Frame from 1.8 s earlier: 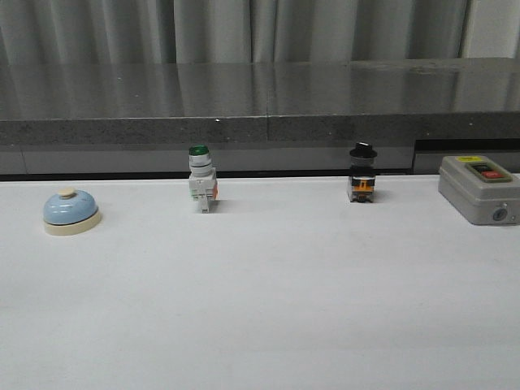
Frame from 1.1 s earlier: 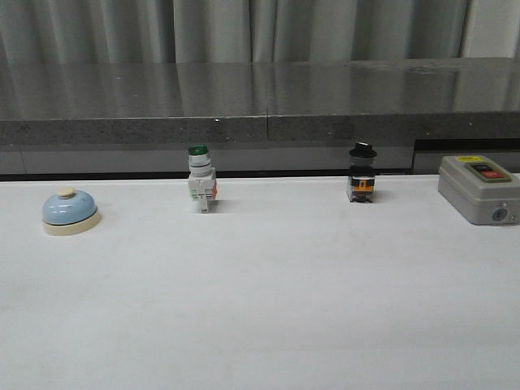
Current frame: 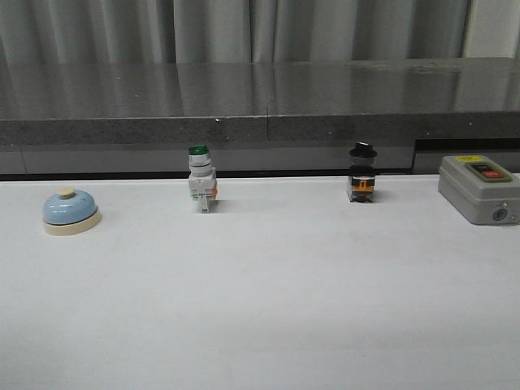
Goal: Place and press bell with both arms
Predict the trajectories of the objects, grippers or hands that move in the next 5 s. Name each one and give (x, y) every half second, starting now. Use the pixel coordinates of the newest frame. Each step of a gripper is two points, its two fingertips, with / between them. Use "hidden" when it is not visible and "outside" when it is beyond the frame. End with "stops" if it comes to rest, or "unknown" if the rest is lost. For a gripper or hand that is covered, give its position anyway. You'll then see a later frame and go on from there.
blue bell with cream base: (71, 212) (71, 212) (71, 212) (71, 212) (71, 212) (71, 212) (71, 212) (70, 179) (143, 162) (262, 171) (287, 223)
robot's left gripper: outside outside outside outside/(38, 95) (27, 170)/(86, 169) (43, 210)/(98, 210) (54, 218)/(95, 218) (53, 204)/(89, 204) (114, 118)/(151, 119) (251, 170)/(290, 178) (277, 230)/(314, 243)

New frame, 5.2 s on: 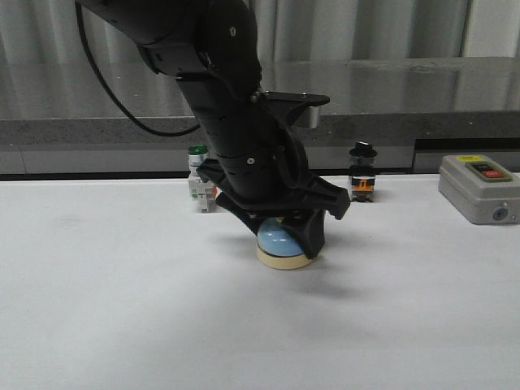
robot's left gripper: (277, 240)/(315, 253) (266, 240)/(325, 260) (272, 162)/(336, 172) (168, 74)/(232, 70) outside/(18, 26) outside outside outside outside outside outside

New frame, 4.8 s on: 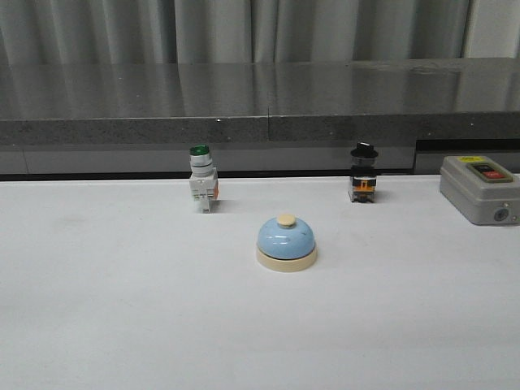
robot's right gripper: outside outside outside outside outside outside outside (371, 151)/(371, 151) (293, 199)/(293, 199) (280, 203)/(280, 203) (281, 219)/(281, 219)

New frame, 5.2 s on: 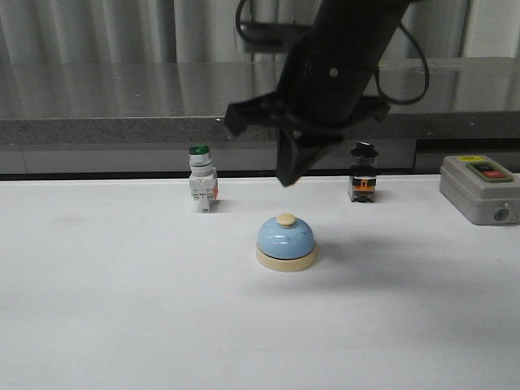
robot's right gripper: (283, 182)/(283, 182) (379, 49)/(379, 49) outside outside outside outside outside outside outside outside unknown

